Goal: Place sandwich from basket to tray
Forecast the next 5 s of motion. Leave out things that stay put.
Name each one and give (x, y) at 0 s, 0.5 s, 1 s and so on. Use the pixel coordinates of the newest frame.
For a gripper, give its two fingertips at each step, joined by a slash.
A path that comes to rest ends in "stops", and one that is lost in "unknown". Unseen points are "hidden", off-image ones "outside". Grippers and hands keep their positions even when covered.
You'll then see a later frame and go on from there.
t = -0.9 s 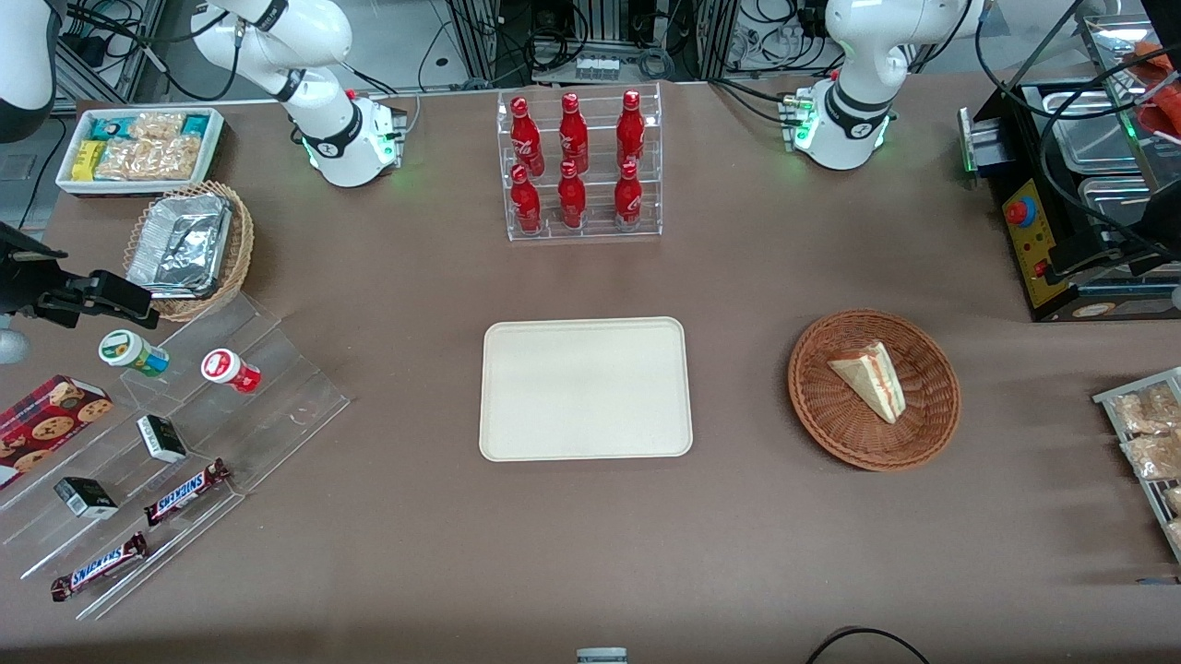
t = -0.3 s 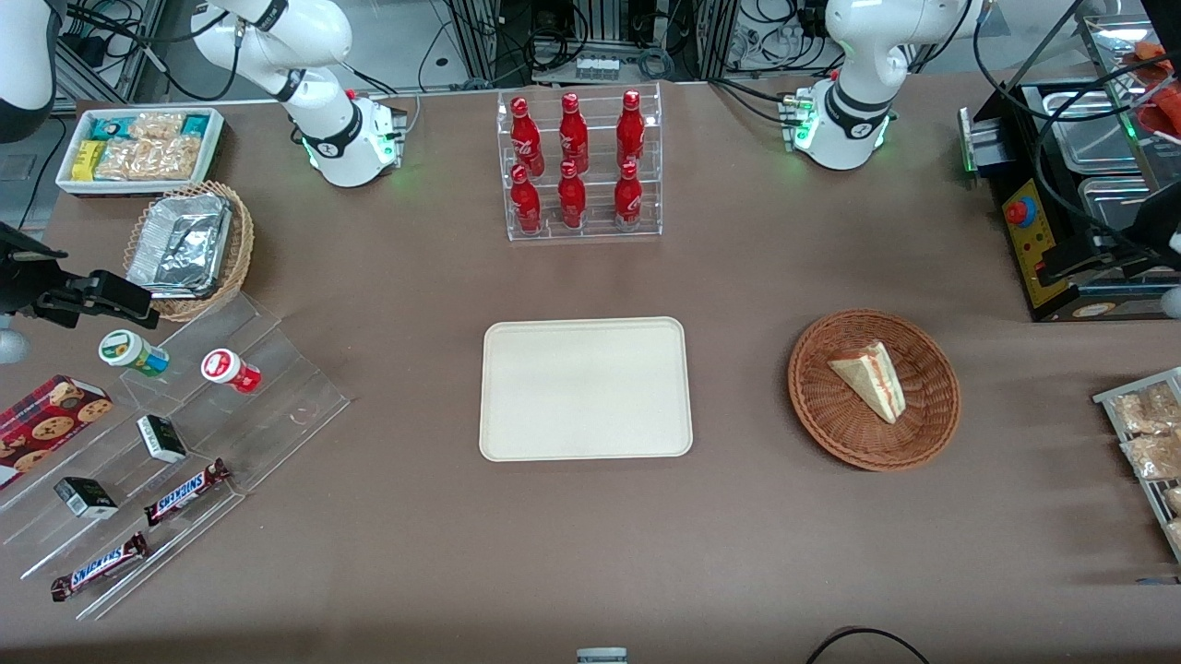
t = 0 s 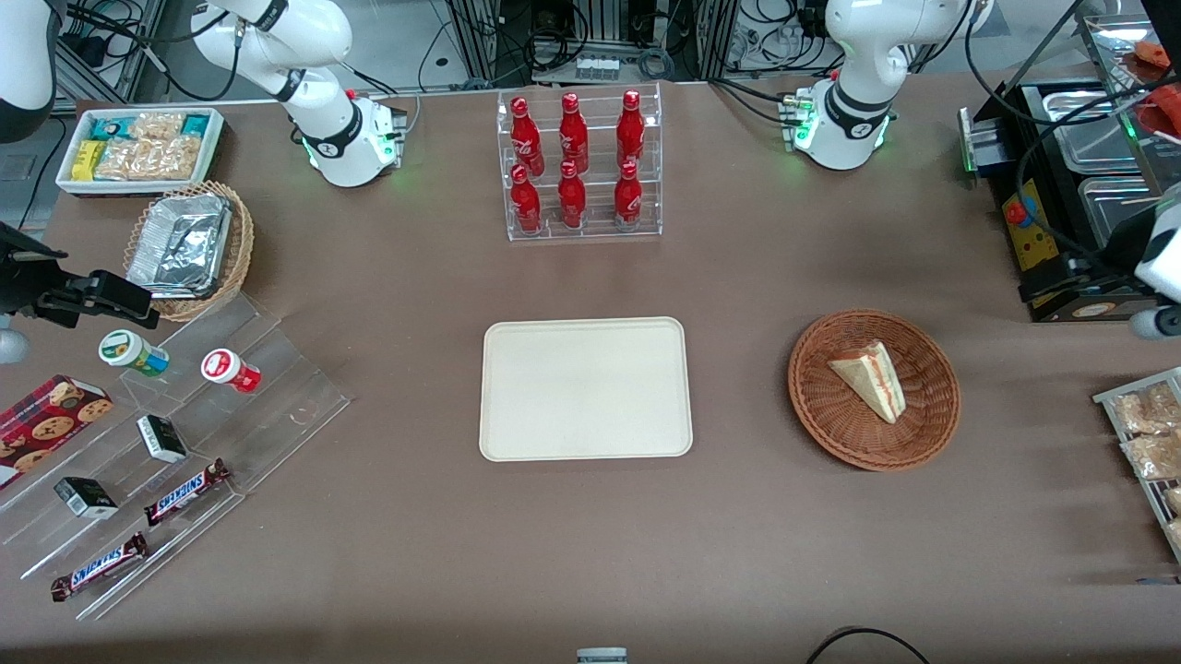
triangular sandwich: (871, 378) (871, 378) (871, 378) (871, 378) (871, 378) (871, 378) (873, 379) (881, 381) (853, 383) (772, 382) (678, 385)
gripper: (1026, 293)/(1098, 284) (989, 326)/(1048, 306) (935, 345)/(984, 319) (888, 359)/(933, 330) (860, 365)/(904, 339) (852, 370)/(892, 344) (859, 364)/(874, 353) (871, 363)/(878, 358) (857, 356)/(865, 353) (769, 348)/(778, 346) (670, 355)/(679, 355)

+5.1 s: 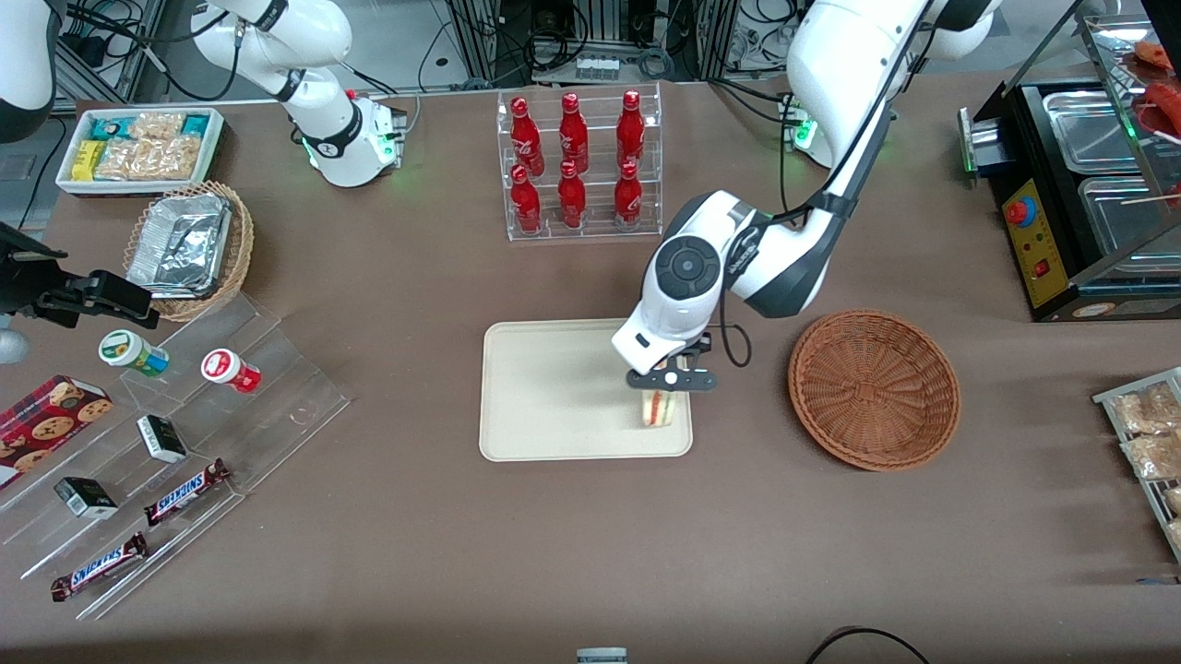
triangular sandwich: (657, 386) (638, 387) (631, 384) stops
gripper: (659, 357)/(668, 357) (642, 361)/(650, 362) (638, 360)/(646, 360) (628, 356)/(639, 357) (610, 358)/(656, 361) (628, 376)/(679, 377) (706, 404)/(762, 395) (832, 409)/(892, 397) (901, 381)/(966, 374) (938, 331)/(1007, 325) (973, 275)/(1046, 268)

